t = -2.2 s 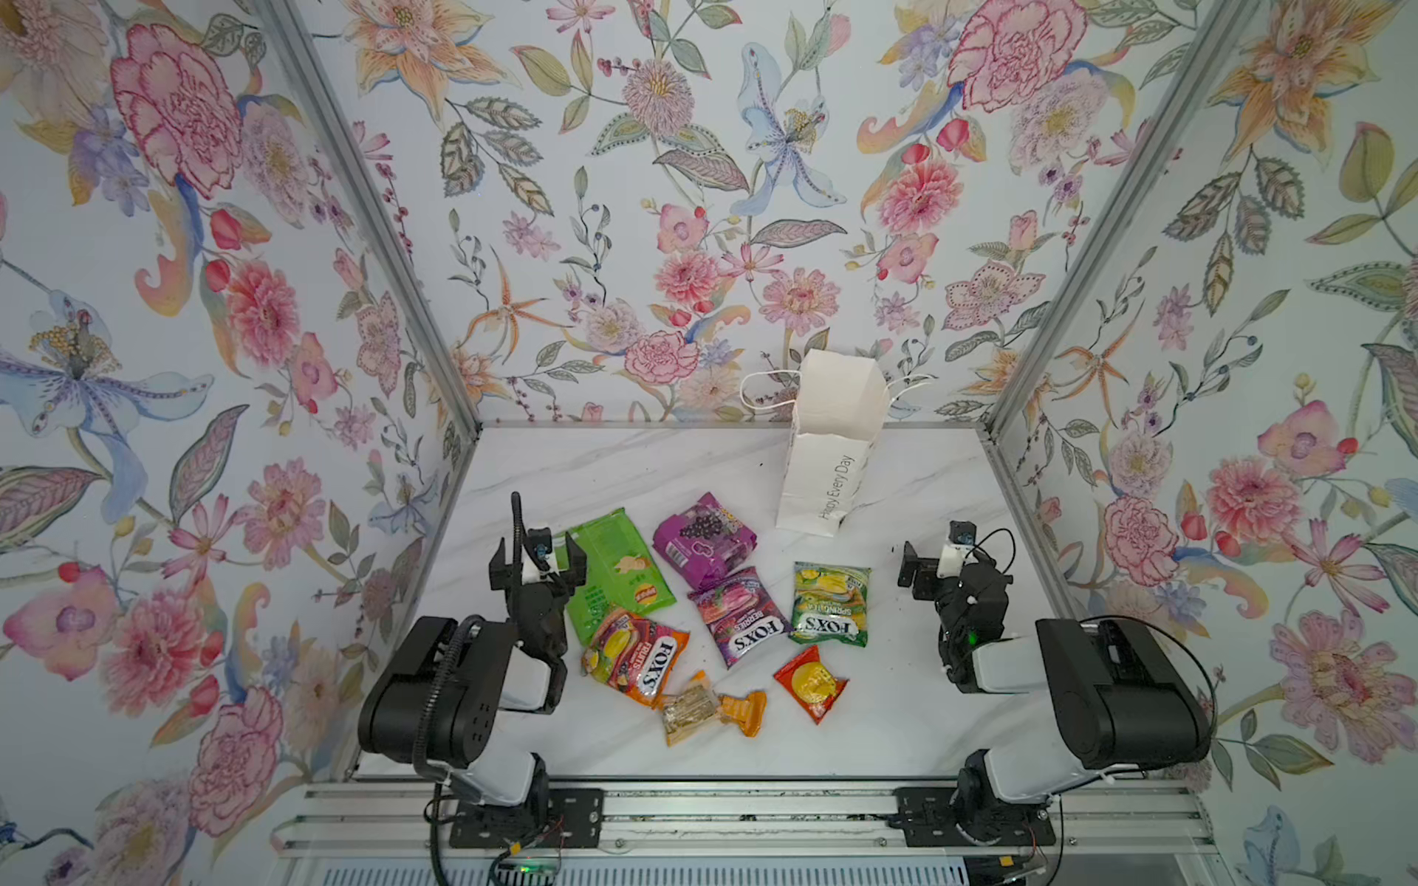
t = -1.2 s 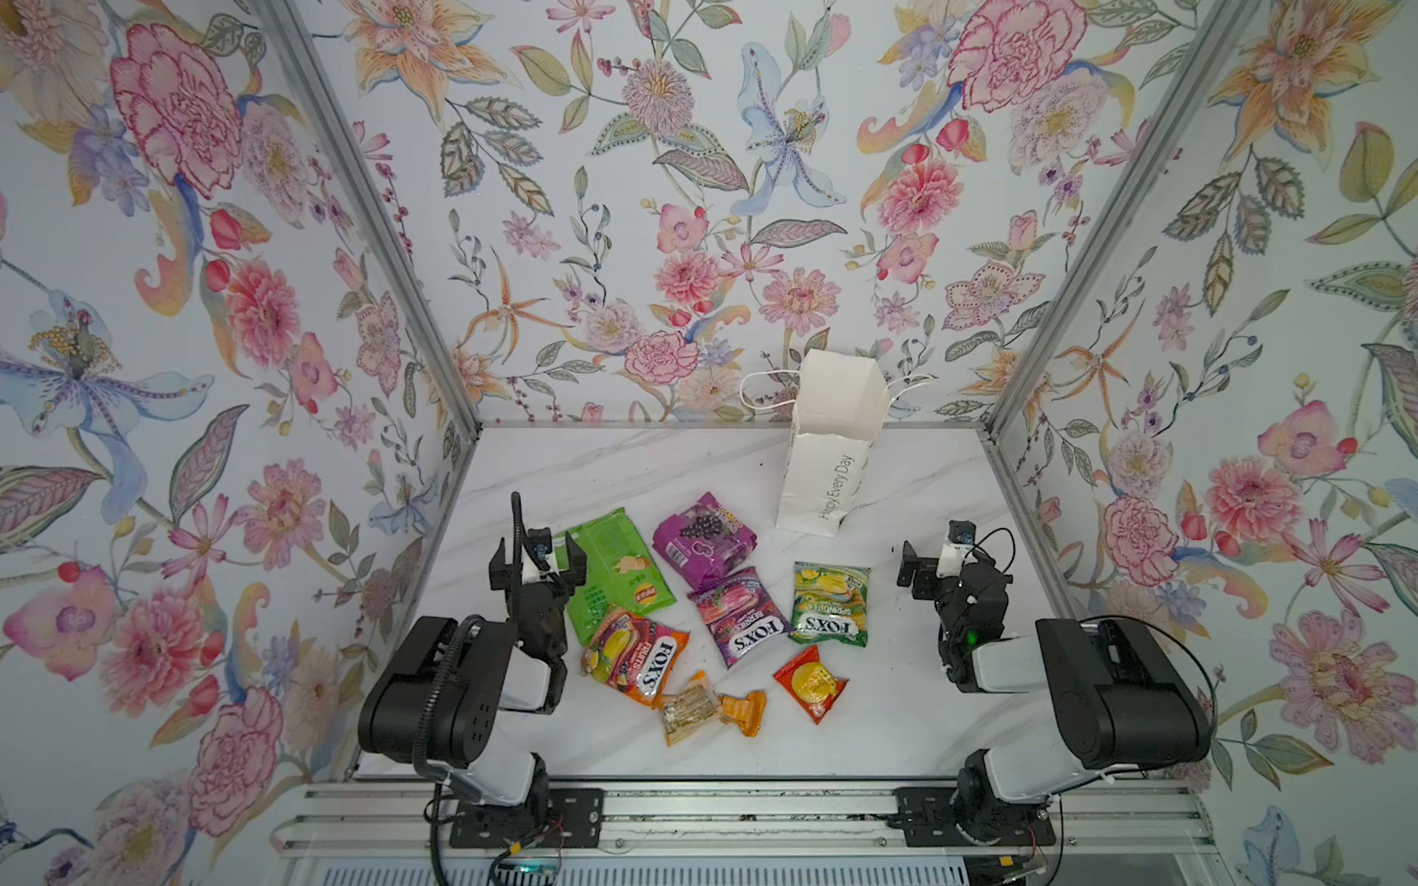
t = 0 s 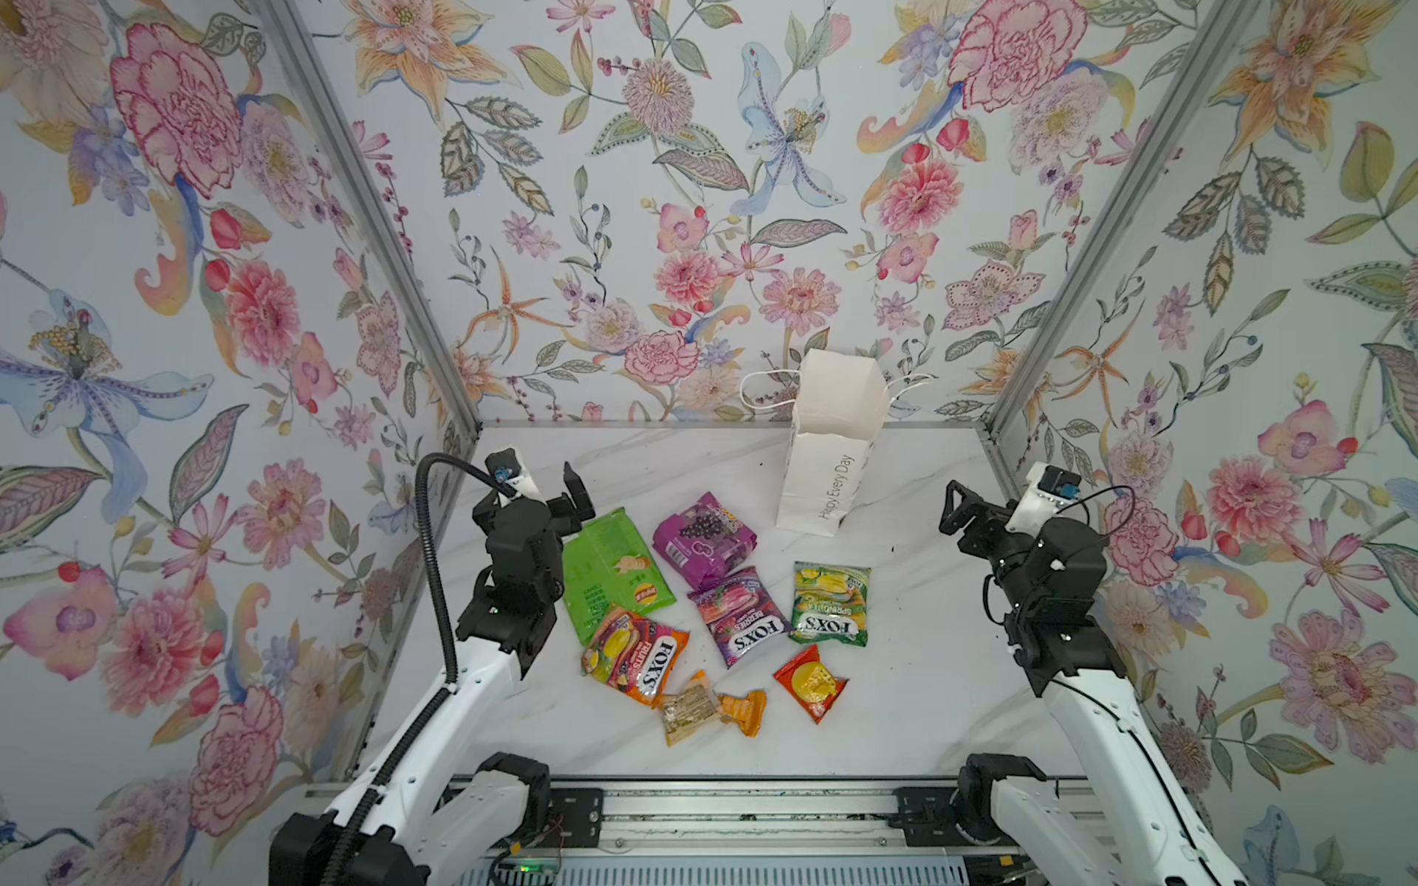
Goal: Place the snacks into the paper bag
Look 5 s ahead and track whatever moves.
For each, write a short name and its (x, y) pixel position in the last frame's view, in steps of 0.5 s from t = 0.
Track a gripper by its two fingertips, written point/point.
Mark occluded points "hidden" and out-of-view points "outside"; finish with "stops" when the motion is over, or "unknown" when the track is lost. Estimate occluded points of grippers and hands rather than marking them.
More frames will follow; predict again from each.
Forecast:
white paper bag: (831, 439) (831, 439) (831, 439) (831, 439) (831, 439) (861, 434) (917, 426) (956, 487) (955, 535) (953, 568) (965, 571)
robot's left gripper: (505, 486)/(568, 467) (526, 509)/(586, 493) (557, 515)/(615, 508) (543, 524)/(602, 514) (543, 525)/(602, 515) (546, 529)/(605, 519) (570, 520)/(626, 513) (588, 533)/(643, 527) (582, 560)/(639, 560) (624, 566)/(671, 586) (628, 579)/(663, 604)
robot's right gripper: (952, 485)/(1008, 504) (934, 507)/(978, 532) (877, 408)/(938, 427) (881, 406)/(932, 424) (882, 410)/(913, 420) (884, 417)/(892, 419) (954, 406)/(956, 407) (1020, 479)/(1022, 480) (1015, 567)/(1017, 569) (1025, 576)/(1027, 577) (1038, 569)/(1040, 571)

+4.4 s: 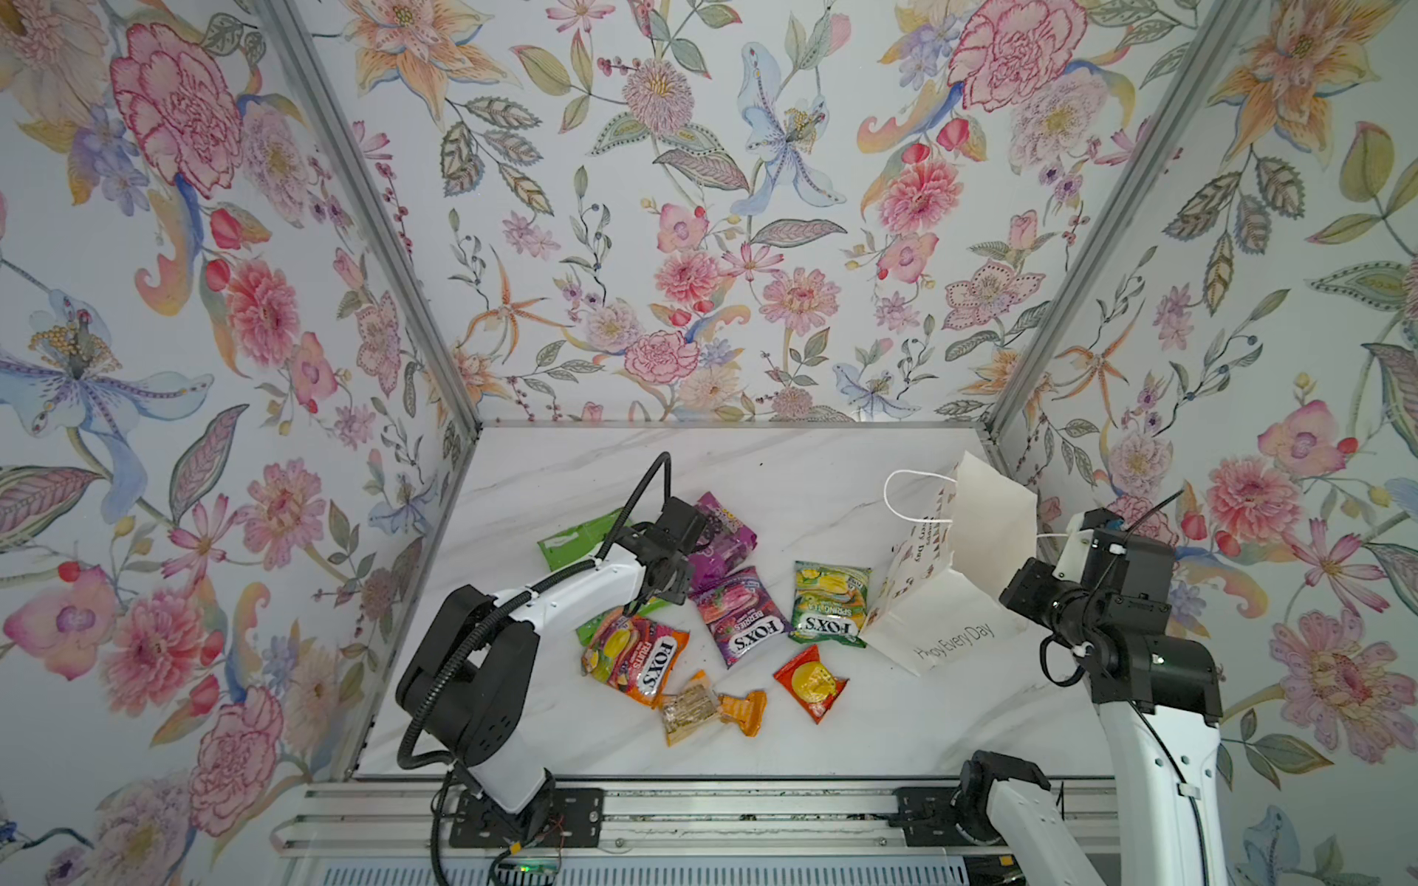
white paper bag: (950, 567) (963, 571) (973, 574) (973, 574) (960, 569) (948, 565) (935, 560) (925, 530) (912, 510) stops
large bright green snack pouch: (609, 574) (609, 574) (607, 573) (594, 571) (623, 542) (653, 512) (682, 483) (753, 395) (840, 361) (878, 386) (897, 410)
robot's left gripper: (623, 563)/(672, 581) (624, 580)/(662, 605) (642, 591)/(667, 614) (639, 591)/(647, 596) (644, 585)/(644, 586) (655, 519)/(655, 520) (684, 456)/(685, 456) (741, 356)/(742, 356) (872, 297)/(873, 297) (900, 331)/(901, 331) (932, 356)/(933, 356)
robot's right gripper: (1019, 577)/(1022, 578) (1039, 569)/(1042, 571) (1033, 571)/(1035, 573) (1031, 571)/(1033, 572) (1024, 568)/(1026, 570) (1006, 561)/(1008, 562) (987, 540)/(989, 541) (975, 504)/(977, 505) (951, 486)/(953, 487) stops

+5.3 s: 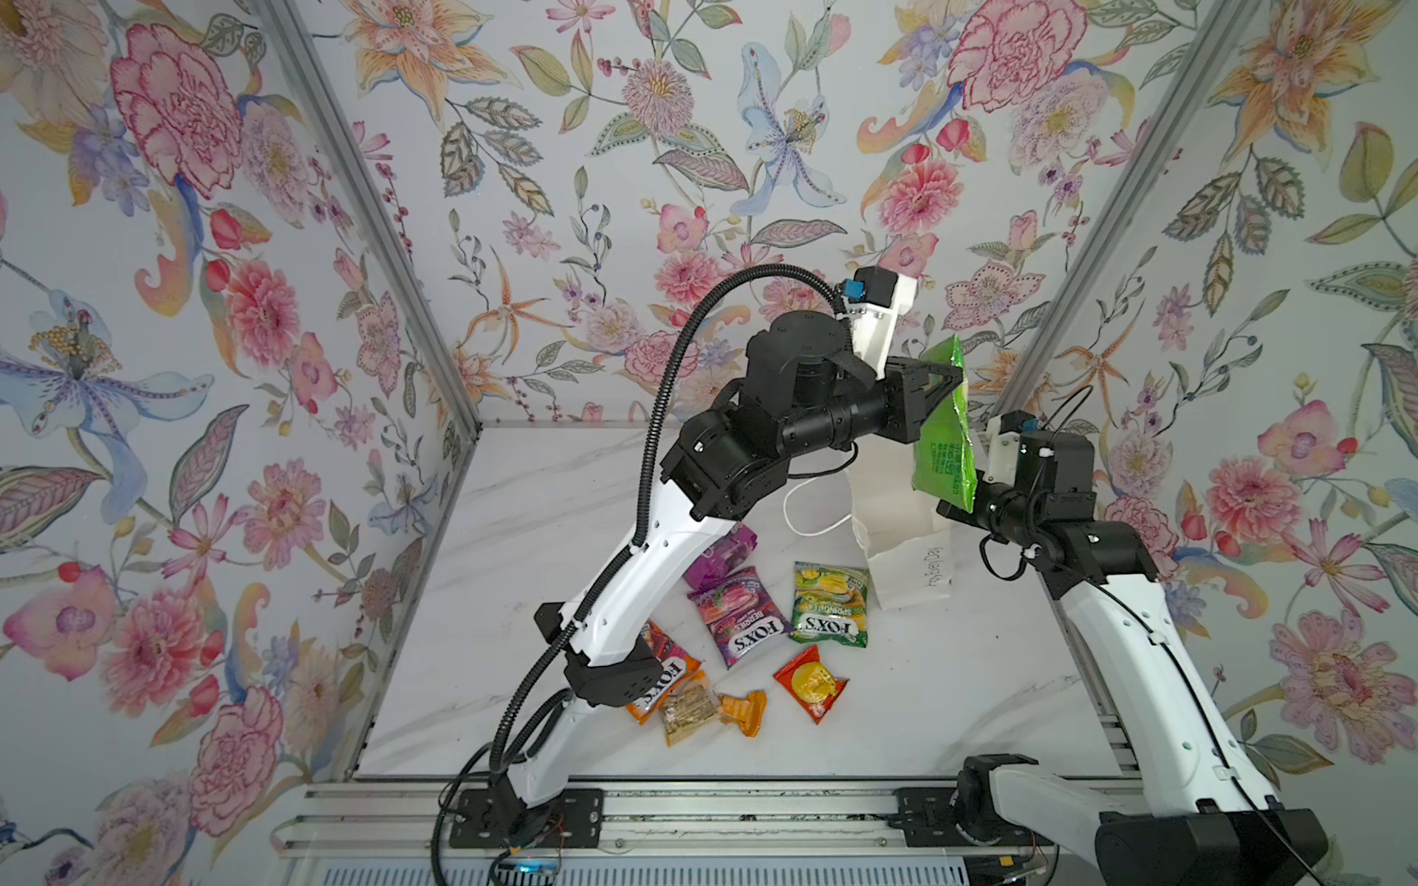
large bright green snack pouch: (944, 427) (939, 451) (924, 485) (891, 502) (882, 512) (880, 521) (880, 523) (884, 523) (890, 523) stops
robot's left gripper: (961, 375)/(961, 376) (968, 406)/(969, 407) (951, 439)/(951, 439) (893, 451)/(894, 451) (855, 461)/(856, 461) (847, 459)/(857, 459) (809, 428)/(849, 431) (722, 392)/(777, 407) (624, 450)/(692, 472) (661, 543)/(716, 545) (672, 573)/(723, 577)
robot's right gripper: (944, 483)/(945, 483) (945, 483)/(947, 483) (947, 484)/(949, 485) (956, 487)/(958, 488) (960, 495)/(962, 496) (953, 495)/(955, 496) (954, 495)/(956, 496) (957, 498)/(959, 499) stops

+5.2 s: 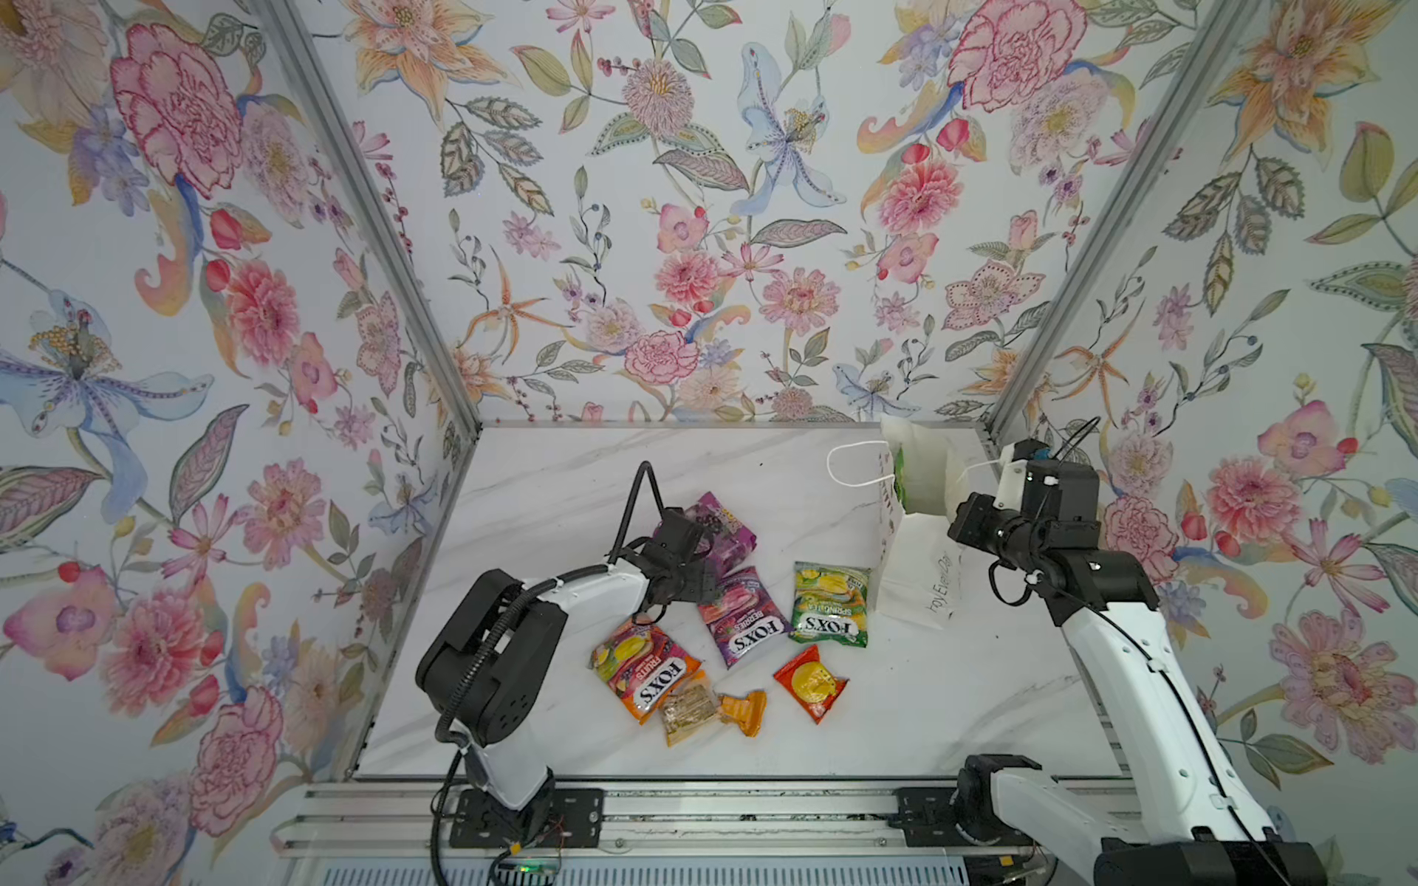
purple grape snack pouch: (705, 540) (687, 532) (687, 532) (687, 532) (686, 532) (681, 531) (675, 532) (680, 535) (715, 491) (762, 425) (850, 417)
robot's left gripper: (656, 578)/(706, 580) (576, 577)/(624, 562) (639, 521)/(689, 517) (705, 507)/(743, 509) (713, 523)/(738, 527) (694, 533)/(717, 539) (692, 538)/(693, 538) (687, 525)/(687, 525) (707, 489)/(708, 489) (746, 419)/(747, 419) (835, 412)/(836, 412)

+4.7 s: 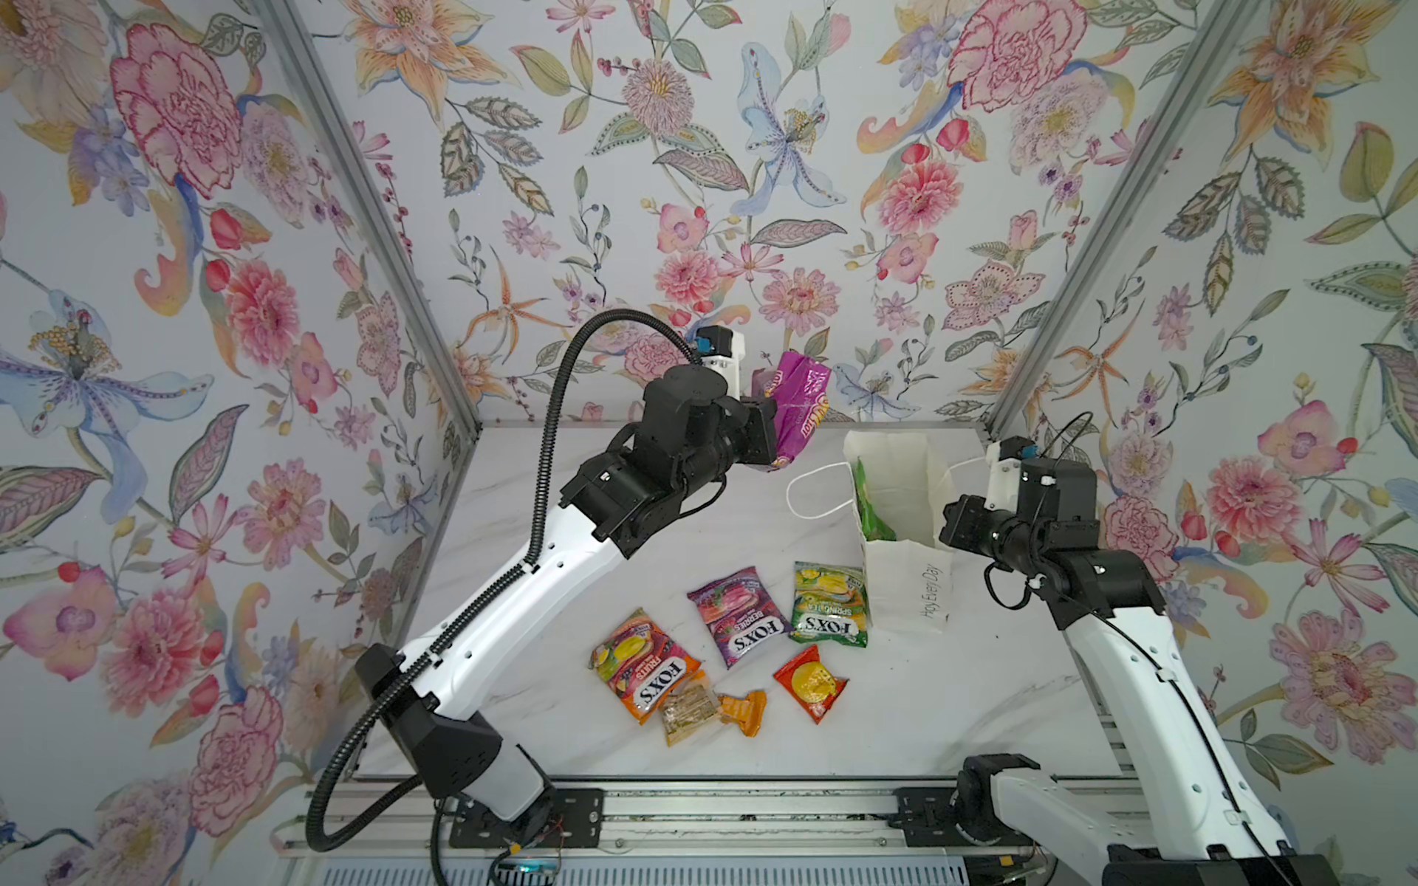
purple grape snack pouch: (789, 408) (890, 423) (929, 449) (930, 469) (925, 480) (920, 487) (914, 501) (909, 529) (911, 552) stops
robot's left gripper: (776, 406)/(777, 406) (881, 418)/(882, 418) (928, 437)/(929, 437) (930, 443)/(931, 443) (922, 462)/(923, 462) (922, 468)/(922, 468) (910, 473)/(911, 473) (894, 469)/(915, 461) (871, 433)/(904, 424) (791, 414)/(844, 416) (721, 411)/(781, 429)

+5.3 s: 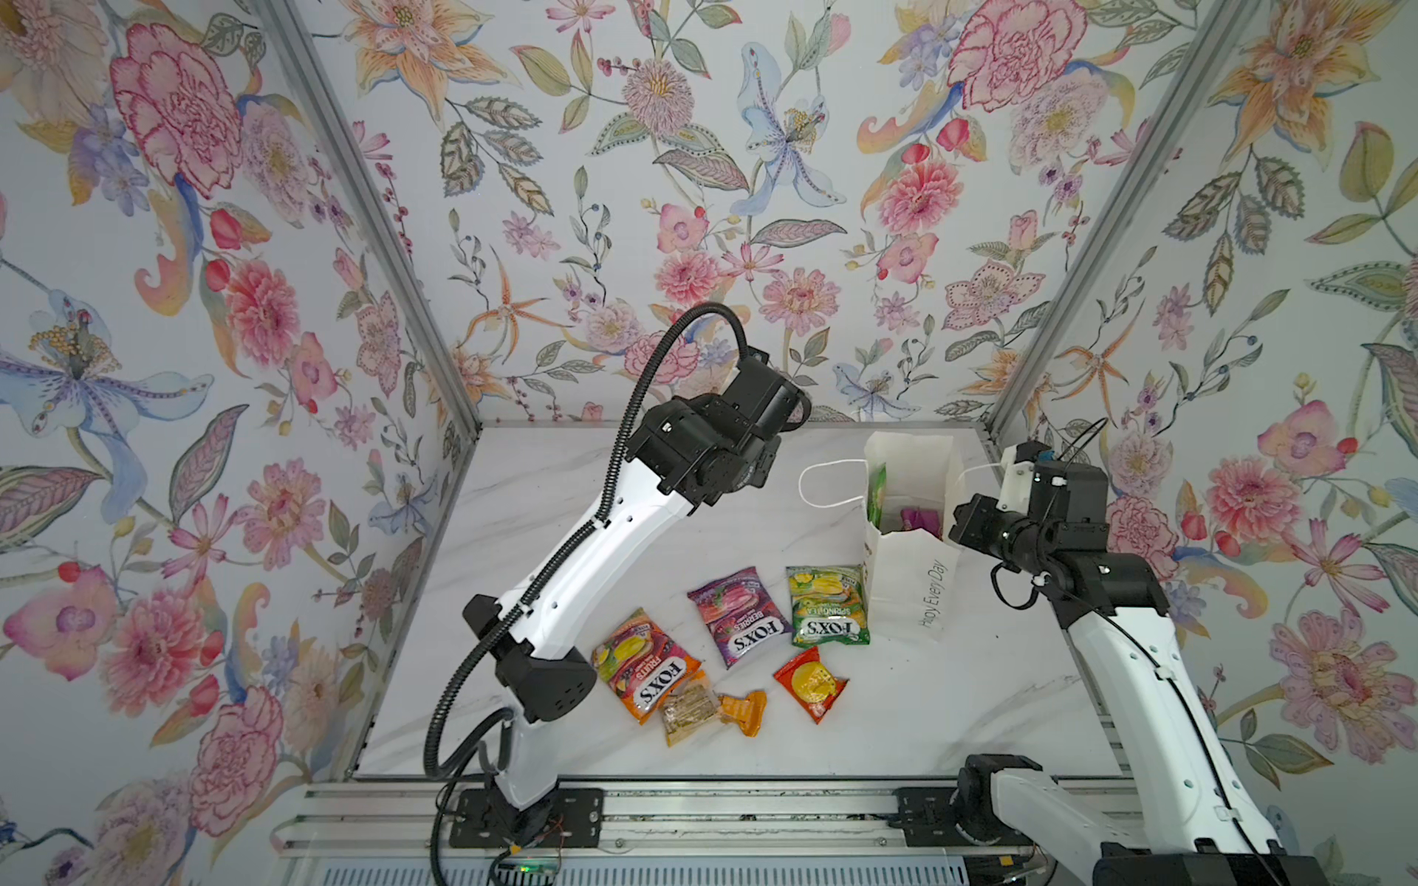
orange Fox's candy bag: (645, 664) (645, 664) (645, 664) (645, 665) (640, 655) (627, 626) (625, 622) (625, 622) (625, 622) (631, 613) (656, 585)
robot's left gripper: (682, 421)/(747, 445) (624, 492)/(691, 505) (643, 571)/(699, 579) (610, 659)/(663, 659) (617, 679)/(671, 684) (603, 633)/(656, 627) (619, 609)/(673, 623) (627, 622)/(665, 643) (639, 631)/(651, 638) (651, 620)/(655, 621) (670, 570)/(674, 571)

